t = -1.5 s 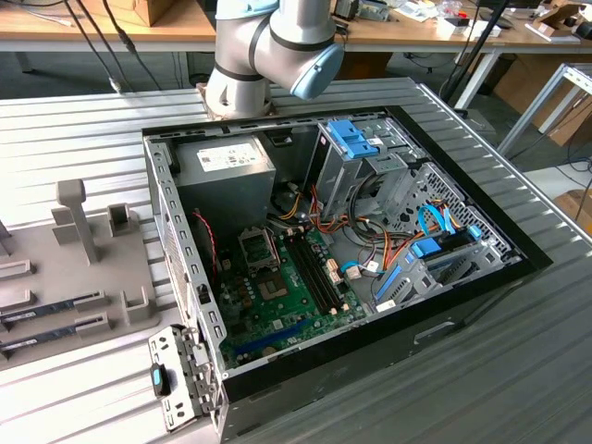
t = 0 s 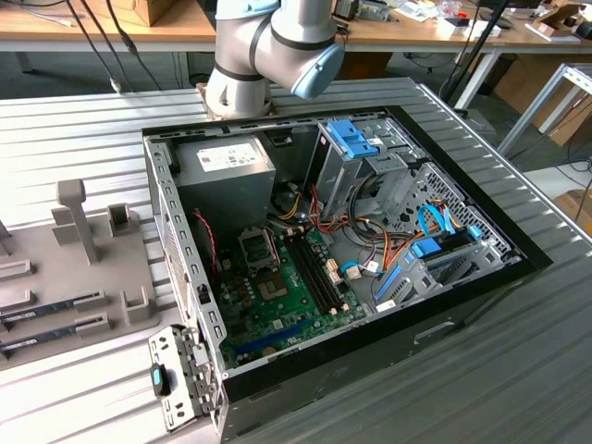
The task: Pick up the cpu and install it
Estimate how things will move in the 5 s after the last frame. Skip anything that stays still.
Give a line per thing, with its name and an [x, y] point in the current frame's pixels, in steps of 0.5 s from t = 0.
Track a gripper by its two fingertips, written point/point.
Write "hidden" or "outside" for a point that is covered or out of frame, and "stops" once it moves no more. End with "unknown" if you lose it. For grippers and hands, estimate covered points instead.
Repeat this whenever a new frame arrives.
gripper: outside outside outside outside outside outside outside outside [1, 150]/outside [5, 150]/outside [10, 149]/outside

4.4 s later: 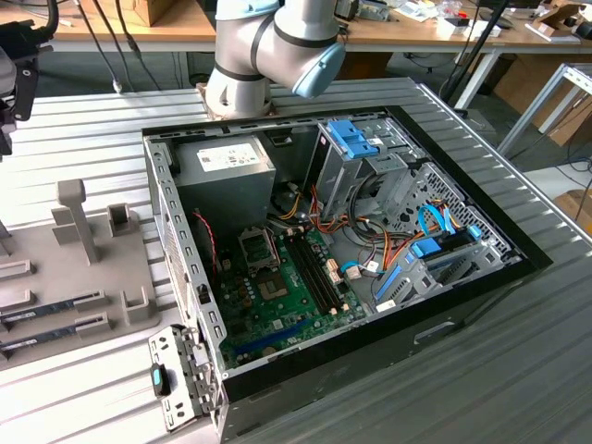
silver square CPU chip: hidden hidden hidden [0, 148] [2, 148] [4, 147] [6, 147] [10, 147] [14, 147] [18, 146] [21, 146]
gripper: [4, 150]/outside [9, 149]/outside [13, 149]/outside [17, 149]/outside [21, 148]/outside [25, 148]/outside [29, 147]/outside [35, 147]/outside [39, 146]/outside [43, 146]/outside [46, 146]/[1, 149]

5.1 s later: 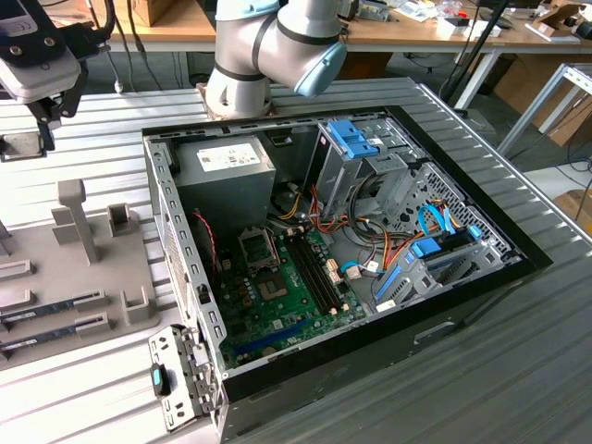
silver square CPU chip: [22, 146] [27, 146] [31, 145] [35, 145] [40, 144] [45, 144] [50, 143] [55, 143] [61, 142] [68, 141] [75, 141]
gripper: [47, 145]/[2, 149] [51, 145]/[6, 148] [54, 145]/[9, 148] [59, 144]/[14, 147] [63, 144]/[19, 147] [67, 143]/[24, 146] [72, 143]/[28, 146] [77, 142]/[34, 145] [83, 142]/[41, 144] [90, 141]/[48, 144] [98, 140]/[56, 143]

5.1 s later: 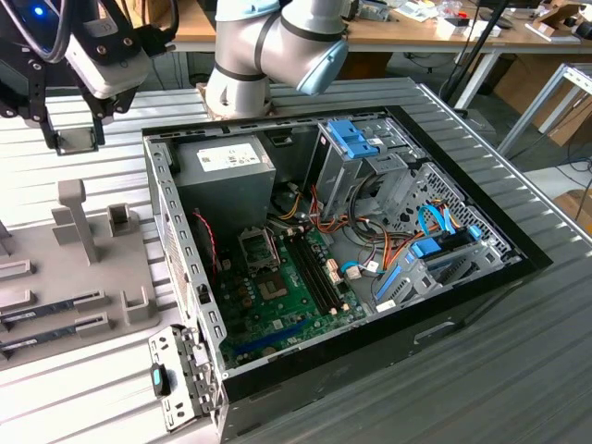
silver square CPU chip: [76, 141] [83, 140] [89, 140] [93, 139] [98, 139] [102, 138] [106, 138] [109, 138] [111, 137] stops
gripper: [99, 140]/[58, 143] [105, 140]/[64, 142] [110, 139]/[70, 142] [115, 139]/[75, 141] [119, 138]/[79, 141] [122, 138]/[83, 140] [125, 138]/[86, 140] [128, 138]/[89, 140] [130, 137]/[91, 140] stops

